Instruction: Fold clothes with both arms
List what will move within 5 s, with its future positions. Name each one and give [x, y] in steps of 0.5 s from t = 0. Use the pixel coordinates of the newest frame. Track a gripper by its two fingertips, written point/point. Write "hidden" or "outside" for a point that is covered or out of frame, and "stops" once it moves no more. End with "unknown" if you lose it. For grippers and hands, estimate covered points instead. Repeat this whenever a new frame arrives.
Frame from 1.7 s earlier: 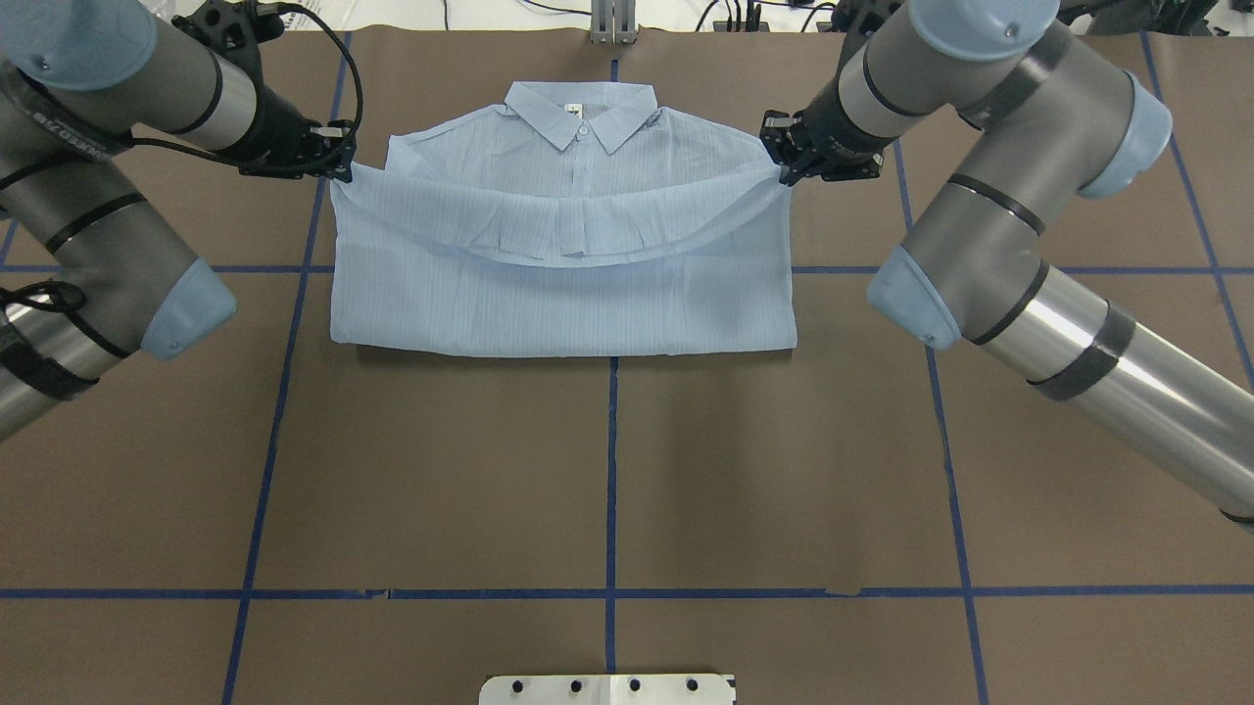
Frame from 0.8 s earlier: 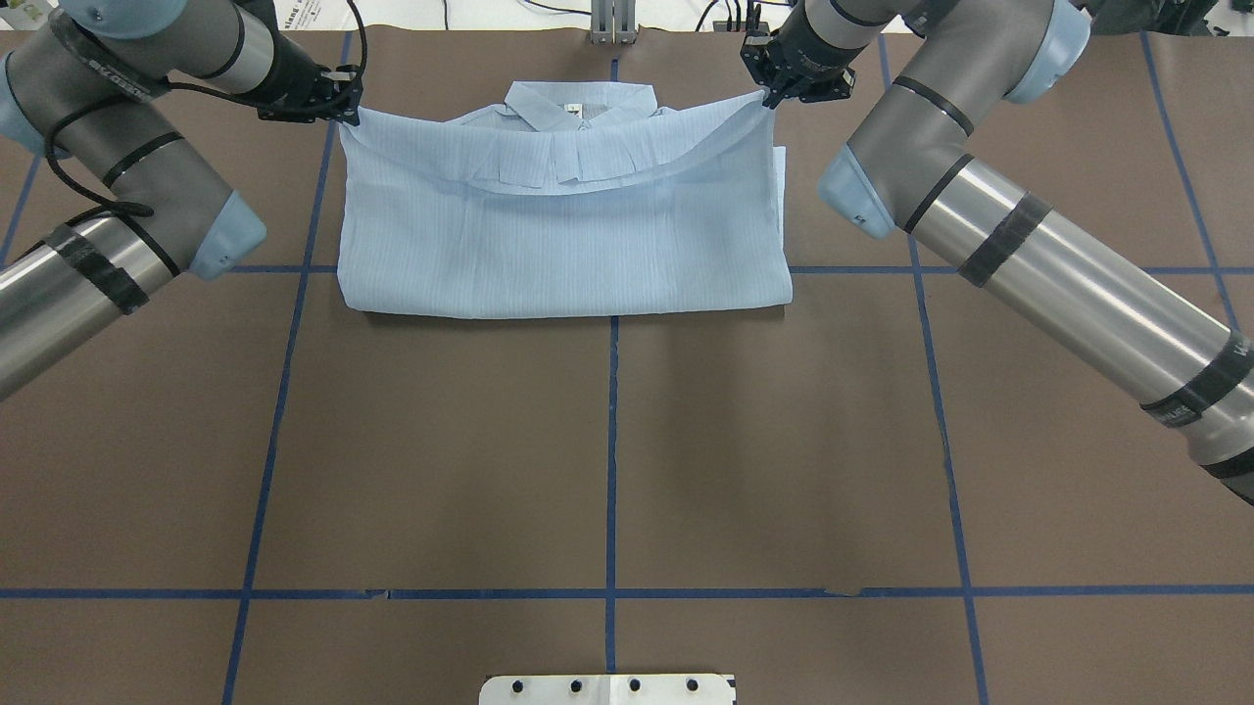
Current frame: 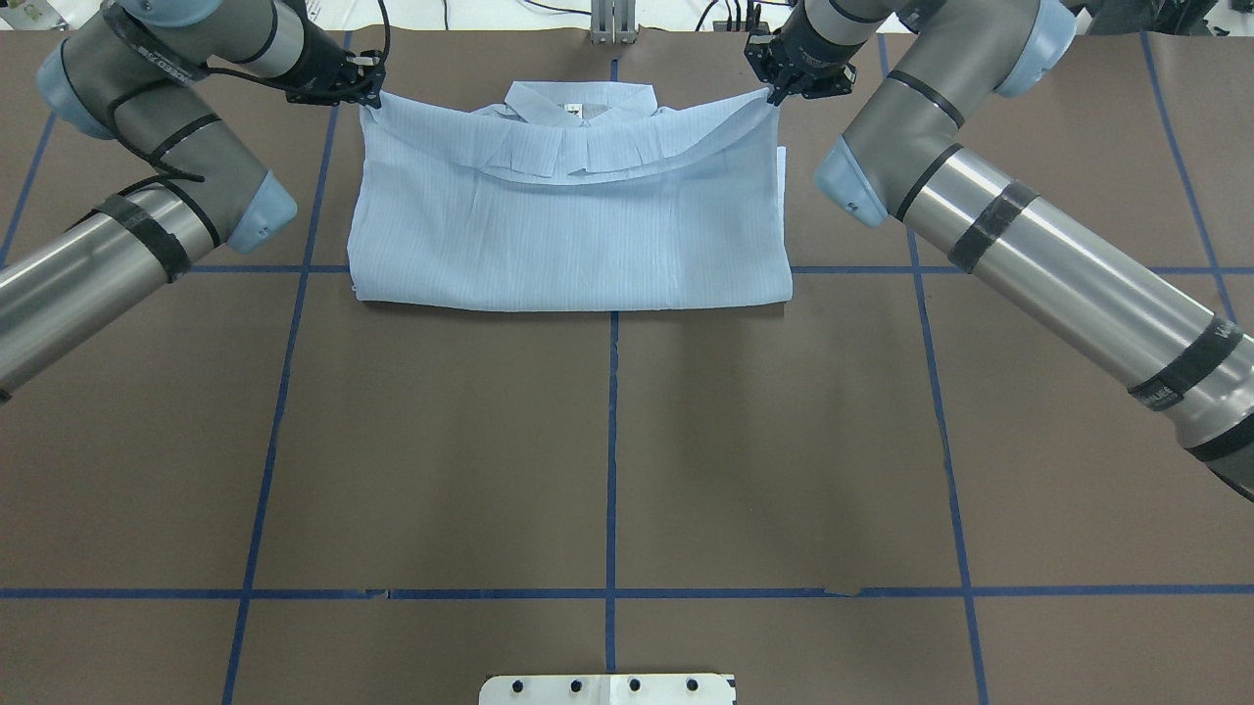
light blue shirt: [570, 206] [571, 209] [572, 211] [572, 211] [572, 211] [572, 212] [573, 212] [574, 213] [595, 227] [670, 275] [731, 371]
robot's left gripper: [376, 104]/[376, 104] [383, 99]/[383, 99] [365, 99]/[396, 91] [337, 92]/[398, 74] [337, 90]/[398, 72] [336, 88]/[398, 70] [328, 89]/[390, 71] [326, 87]/[387, 68] stops
robot's right gripper: [773, 99]/[773, 99] [772, 105]/[772, 105] [763, 117]/[779, 122] [751, 126]/[809, 141] [748, 240]/[813, 251] [766, 284]/[826, 294] [762, 294]/[804, 300] [776, 301]/[779, 302] [807, 321]/[807, 321] [898, 384]/[898, 384] [942, 539]/[943, 539]

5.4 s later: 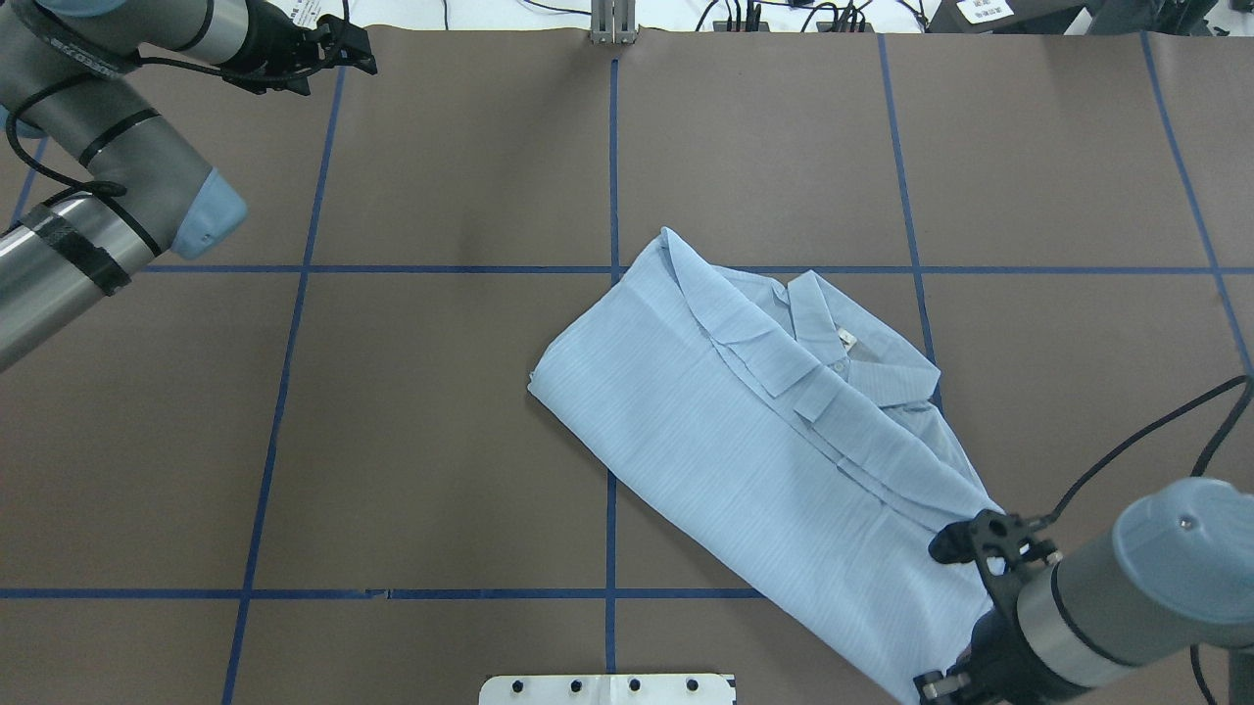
light blue shirt: [776, 448] [795, 493] [794, 493] [794, 493] [794, 493] [794, 493] [794, 493] [794, 493] [791, 486] [737, 457] [658, 408]
robot's left gripper: [310, 88]/[372, 69] [307, 93]/[369, 74] [340, 156]/[400, 135] [455, 305]/[514, 271] [523, 424]/[578, 389] [530, 438]/[578, 408] [532, 424]/[573, 399] [542, 417]/[580, 394] [558, 387]/[561, 385] [521, 328]/[523, 327] [476, 227]/[478, 226]
robot's right gripper: [929, 703]/[930, 702] outside [817, 632]/[888, 629] [824, 462]/[899, 473] [826, 393]/[900, 410] [822, 387]/[896, 404] [823, 387]/[897, 404] [825, 385]/[899, 402] [826, 383]/[900, 401] [828, 378]/[902, 396] [830, 373]/[904, 392]

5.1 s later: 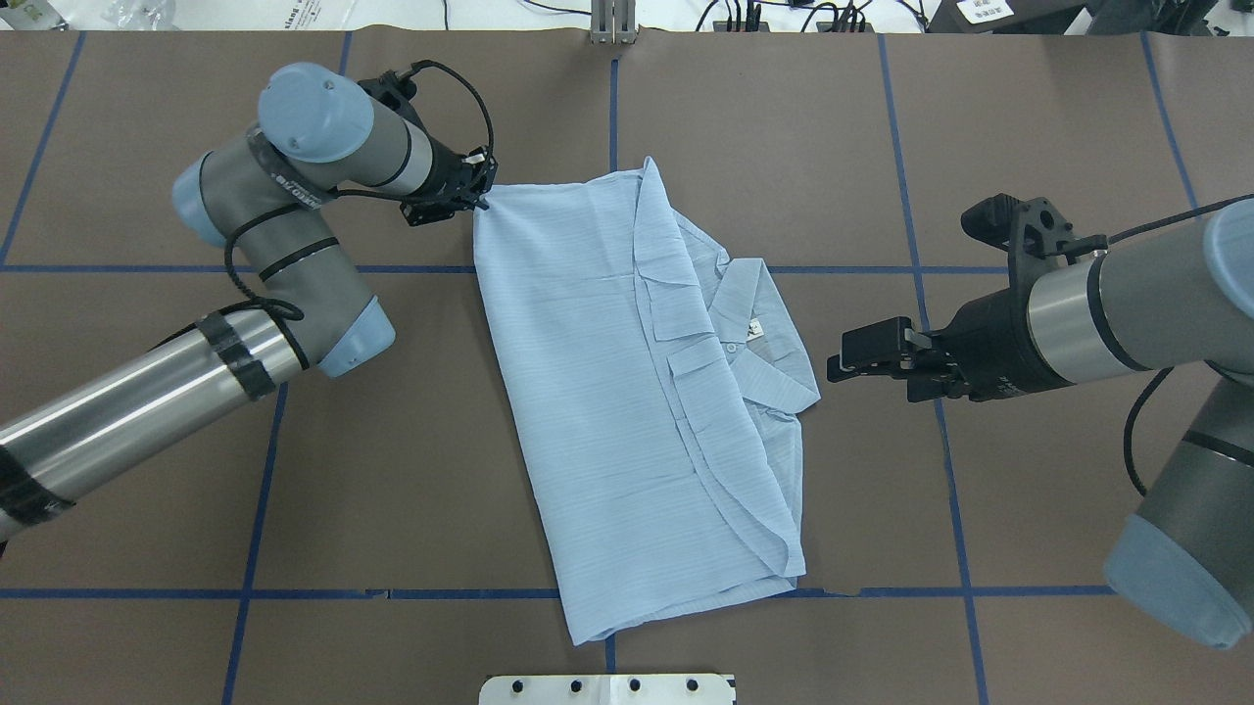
light blue shirt: [641, 396] [629, 368] [620, 349] stops
robot's left gripper: [481, 206]/[483, 206] [516, 147]/[518, 146] [503, 138]/[507, 136] [442, 158]/[487, 132] [388, 199]/[445, 167] [377, 216]/[434, 184] [379, 221]/[436, 189] [381, 223]/[438, 191] [382, 224]/[439, 192] [388, 229]/[446, 198] [389, 232]/[446, 201]
robot's right gripper: [830, 372]/[904, 390] [832, 364]/[905, 382] [826, 361]/[899, 379] [753, 362]/[833, 375] [667, 395]/[748, 388] [634, 438]/[706, 421] [648, 459]/[717, 439] [658, 466]/[727, 443] [662, 462]/[731, 438] [682, 448]/[750, 423] [694, 448]/[763, 422]

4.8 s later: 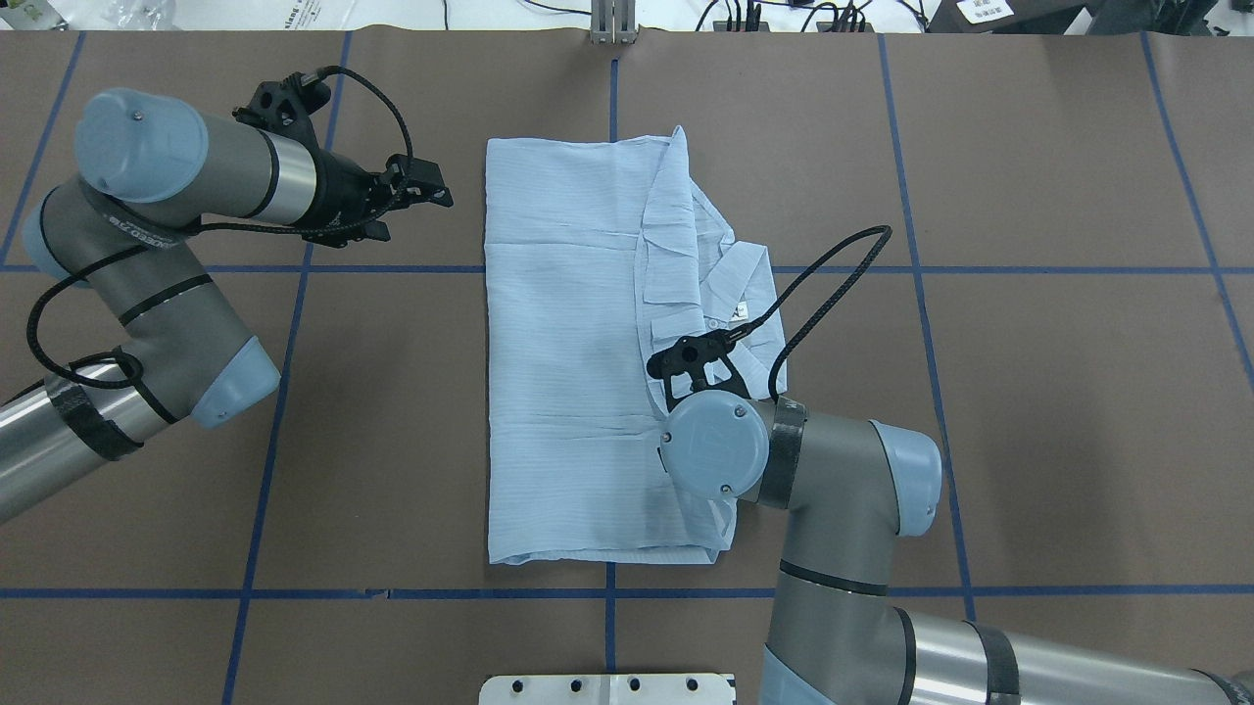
robot's right gripper: [695, 447]/[764, 421] [687, 451]/[755, 425] [689, 446]/[727, 431] [687, 450]/[691, 448] [694, 444]/[695, 444] [732, 447]/[732, 447] [759, 450]/[759, 450] [745, 449]/[781, 436] [724, 433]/[795, 410] [710, 418]/[779, 394] [724, 403]/[793, 380]

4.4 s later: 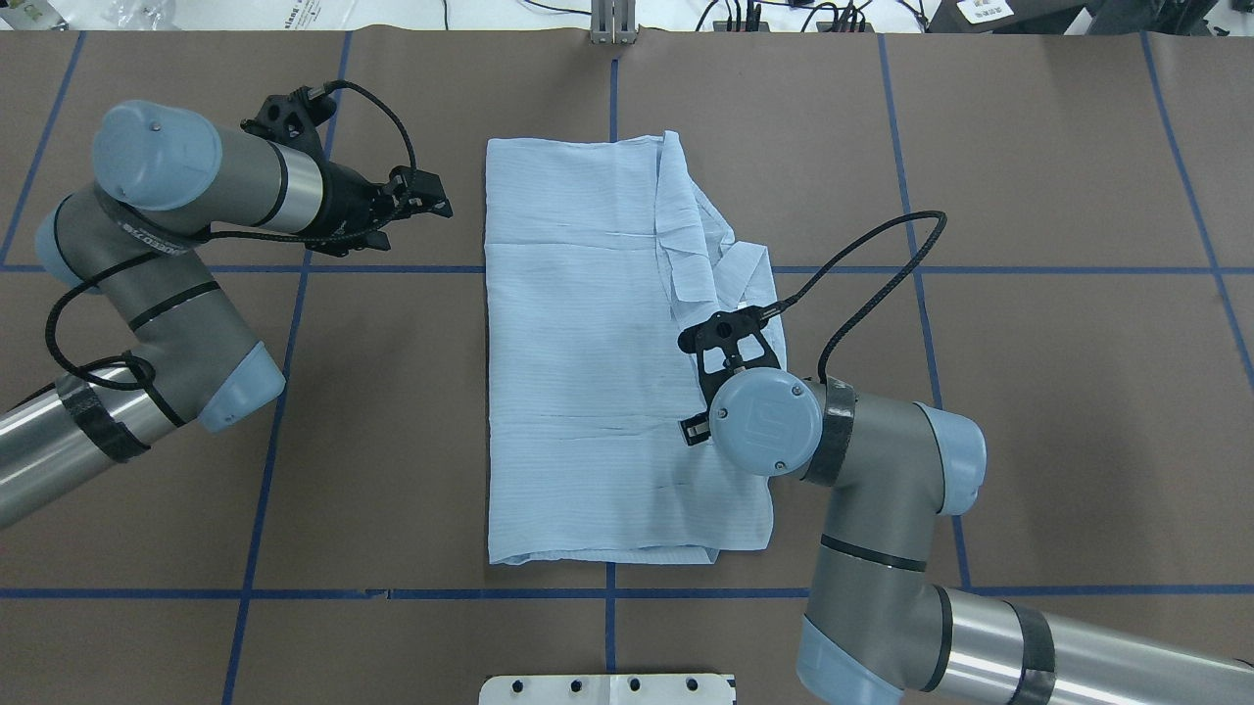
robot's left gripper: [390, 241]/[447, 211] [391, 240]/[448, 210] [393, 239]/[450, 209] [394, 240]/[452, 210] [397, 238]/[455, 208] [428, 290]/[489, 258] [463, 444]/[525, 412] [487, 534]/[549, 502] [491, 568]/[551, 537] [488, 563]/[545, 534] [497, 550]/[536, 530]
robot's right gripper: [710, 421]/[779, 397] [720, 408]/[789, 385] [761, 372]/[830, 348] [795, 352]/[864, 329] [760, 329]/[830, 305] [742, 357]/[818, 342] [742, 381]/[822, 378] [734, 395]/[814, 394] stops

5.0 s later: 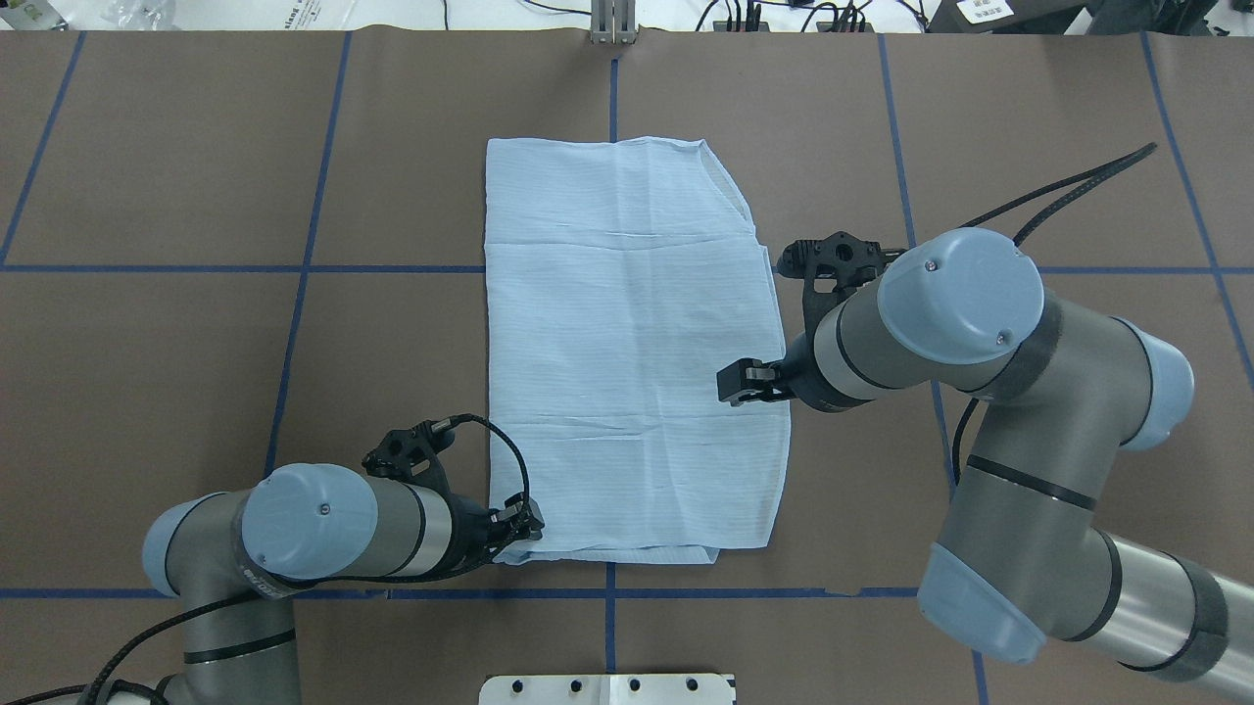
robot's left gripper: [496, 551]/[537, 530] [506, 544]/[528, 532] [517, 536]/[518, 536] stops
robot's right gripper: [735, 397]/[815, 396] [736, 398]/[817, 397] [726, 420]/[806, 420] [694, 491]/[773, 510] [688, 518]/[761, 549] [675, 510]/[745, 544] [679, 524]/[748, 559] [682, 529]/[742, 559] stops

